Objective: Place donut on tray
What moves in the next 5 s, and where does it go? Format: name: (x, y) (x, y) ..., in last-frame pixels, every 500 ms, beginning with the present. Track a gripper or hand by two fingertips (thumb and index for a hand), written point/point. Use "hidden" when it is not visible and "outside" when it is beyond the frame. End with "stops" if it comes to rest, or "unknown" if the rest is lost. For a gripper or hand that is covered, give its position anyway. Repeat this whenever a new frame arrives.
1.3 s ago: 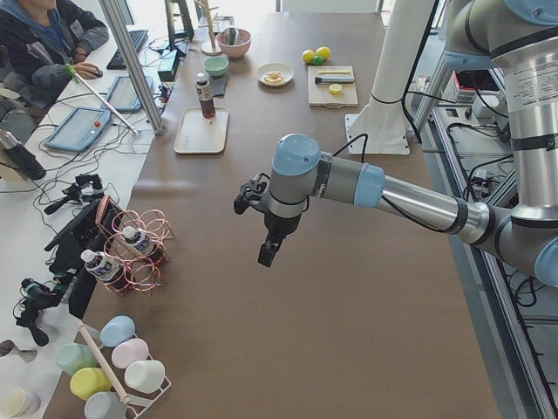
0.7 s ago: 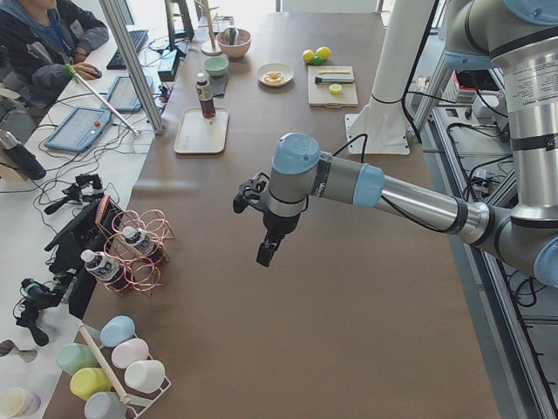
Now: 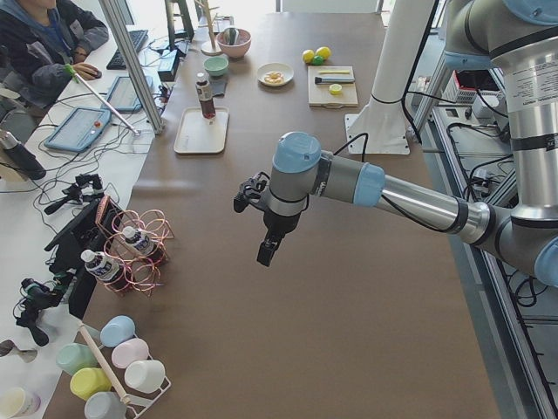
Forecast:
hand on the left: (93, 68)/(101, 74) (90, 66)/(97, 71) (87, 64)/(92, 68) (86, 63)/(90, 67) (88, 65)/(94, 69) (91, 66)/(98, 71) stops
hand on the right: (74, 58)/(78, 63) (97, 51)/(102, 53) (120, 43)/(126, 43) (133, 37)/(140, 37) (125, 37)/(132, 36) (118, 37)/(125, 36) (99, 44)/(105, 45) (70, 61)/(74, 65) stops
robot's right gripper: outside outside outside outside (294, 15)/(291, 7) (288, 36)/(286, 29) (282, 54)/(281, 46) (280, 61)/(279, 54) (276, 67)/(276, 60) (275, 69)/(276, 66) (274, 67)/(274, 67)

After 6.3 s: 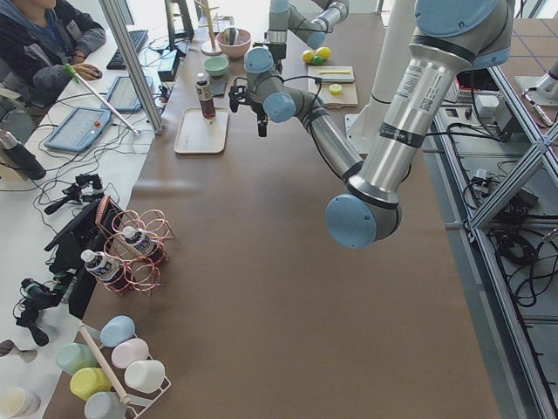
cream round plate: hidden (268, 107) (261, 102) (255, 97) (255, 99) (261, 99) (263, 100) (262, 101) (243, 107) (215, 115) (200, 126)
golden braided donut: hidden (266, 111) (260, 107) (254, 102) (255, 105) (259, 103) (260, 103) (260, 104) (240, 111) (213, 119) (199, 130)
hand on the left: (94, 67)/(102, 73) (94, 67)/(102, 73) (94, 67)/(102, 73) (94, 67)/(102, 73) (90, 65)/(96, 70) (83, 57)/(87, 60) stops
robot's left gripper: (262, 137)/(263, 117) (270, 128)/(270, 108) (272, 125)/(270, 107) (273, 123)/(271, 109) (275, 122)/(273, 110) (275, 122)/(273, 110) (274, 117)/(273, 116) (273, 117)/(273, 116) (255, 123)/(255, 122) (224, 128)/(224, 127) (206, 142)/(205, 141)
robot's right gripper: (275, 90)/(275, 90) (276, 92)/(276, 92) (270, 87)/(270, 87) (265, 84)/(265, 84) (266, 84)/(266, 84) (270, 83)/(270, 83) (273, 83)/(273, 83) (271, 82)/(275, 82) (268, 74)/(276, 73) (271, 66)/(279, 65) (270, 61)/(277, 58)

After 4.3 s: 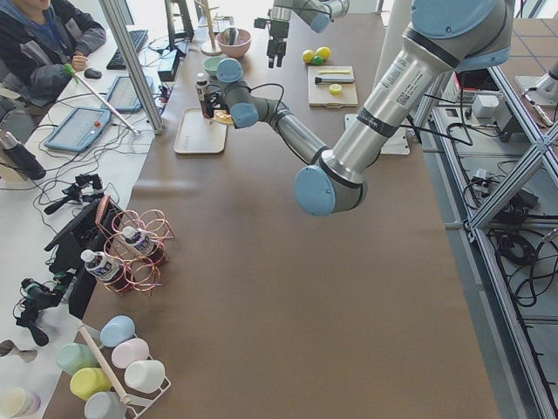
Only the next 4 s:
cream round plate: (228, 112) (205, 121) (195, 131) stops
golden braided donut: (225, 116) (203, 125) (194, 135) (195, 137) hidden hidden hidden hidden (195, 137)
hand on the left: (83, 56)/(87, 59) (83, 56)/(87, 59) (83, 56)/(87, 59) (83, 56)/(87, 59) (82, 55)/(87, 59) (81, 56)/(86, 60) (78, 61)/(83, 68) (75, 66)/(80, 75) (73, 68)/(78, 79)
robot's left gripper: (236, 126)/(236, 126) (210, 134)/(210, 133) (204, 147)/(204, 146) (205, 149)/(204, 143) (205, 158)/(203, 140) (200, 188)/(206, 167) (208, 243)/(223, 219) (232, 288)/(248, 260) (235, 289)/(251, 261)
robot's right gripper: (270, 68)/(278, 67) (270, 63)/(278, 61) (270, 58)/(276, 53) (270, 47)/(273, 41) (265, 33)/(266, 27) (259, 20)/(259, 14) (259, 10)/(258, 3) (263, 2)/outside (265, 1)/outside

